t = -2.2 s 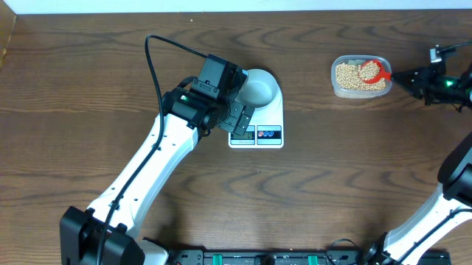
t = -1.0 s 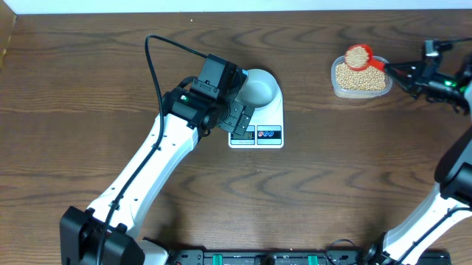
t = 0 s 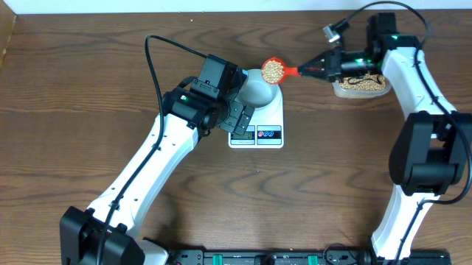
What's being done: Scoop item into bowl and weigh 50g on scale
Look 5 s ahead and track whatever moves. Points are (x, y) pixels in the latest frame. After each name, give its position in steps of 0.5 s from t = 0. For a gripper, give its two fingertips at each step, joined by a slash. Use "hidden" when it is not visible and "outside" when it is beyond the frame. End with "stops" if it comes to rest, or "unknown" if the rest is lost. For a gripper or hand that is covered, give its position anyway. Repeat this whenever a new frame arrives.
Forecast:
red plastic scoop: (278, 71) (271, 74) (265, 77) (261, 77) (263, 74) (259, 73) (258, 70) (310, 64) (363, 59) (380, 63) (372, 74)
robot's right gripper: (298, 70)/(298, 70) (276, 79)/(276, 79) (272, 79)/(272, 79) (270, 78)/(270, 78) (272, 76)/(272, 76) (268, 78)/(268, 78) (267, 74)/(267, 74) (313, 53)/(313, 53) (380, 55)/(380, 55) (387, 63)/(387, 63) (377, 72)/(377, 72)

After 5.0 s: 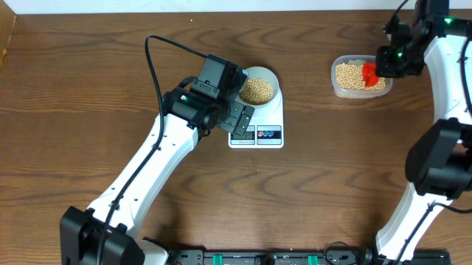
red plastic scoop: (372, 74) (361, 76) (371, 71) (369, 64) (357, 58) (312, 63) (286, 73) (272, 82) (266, 82) (263, 81) (263, 81)
robot's right gripper: (377, 72)/(377, 72) (367, 75)/(367, 75) (386, 70)/(386, 70) (392, 66)/(392, 66) (378, 61)/(378, 61) (336, 62)/(336, 62) (300, 69)/(300, 69) (287, 81)/(287, 81) (279, 78)/(279, 78) (275, 78)/(275, 78) (275, 77)/(275, 77)

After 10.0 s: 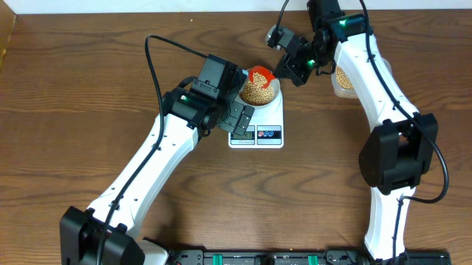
robot's right gripper: (276, 75)/(276, 75) (276, 74)/(276, 74) (281, 69)/(281, 69) (280, 69)/(280, 69) (277, 71)/(277, 71) (278, 65)/(278, 65) stops

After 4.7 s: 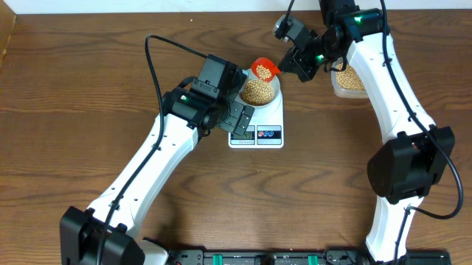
red plastic scoop: (265, 69) (265, 69) (265, 69) (265, 70) (265, 70) (270, 64) (278, 58) (285, 54) (348, 53) (386, 72) hidden
robot's right gripper: (280, 68)/(280, 68) (281, 68)/(281, 68) (281, 68)/(281, 68) (281, 69)/(281, 69) (281, 69)/(281, 69) (289, 61)/(289, 61) (299, 55)/(299, 55) (306, 52)/(306, 52) (384, 54)/(384, 54) (386, 65)/(386, 65) (380, 56)/(380, 56)

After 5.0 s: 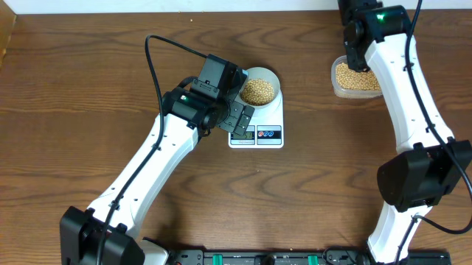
red plastic scoop: hidden hidden hidden (267, 76) (265, 78) (262, 80) (259, 82) (261, 80) (270, 72) (274, 66) (311, 57)
robot's right gripper: (380, 56)/(380, 56) (328, 48)/(328, 48) (277, 59)/(277, 59) (275, 75)/(275, 75) (273, 78)/(273, 78) (269, 81)/(269, 81) (267, 82)/(267, 82) (269, 79)/(269, 79) (285, 69)/(285, 69) (293, 63)/(293, 63) (326, 59)/(326, 59)

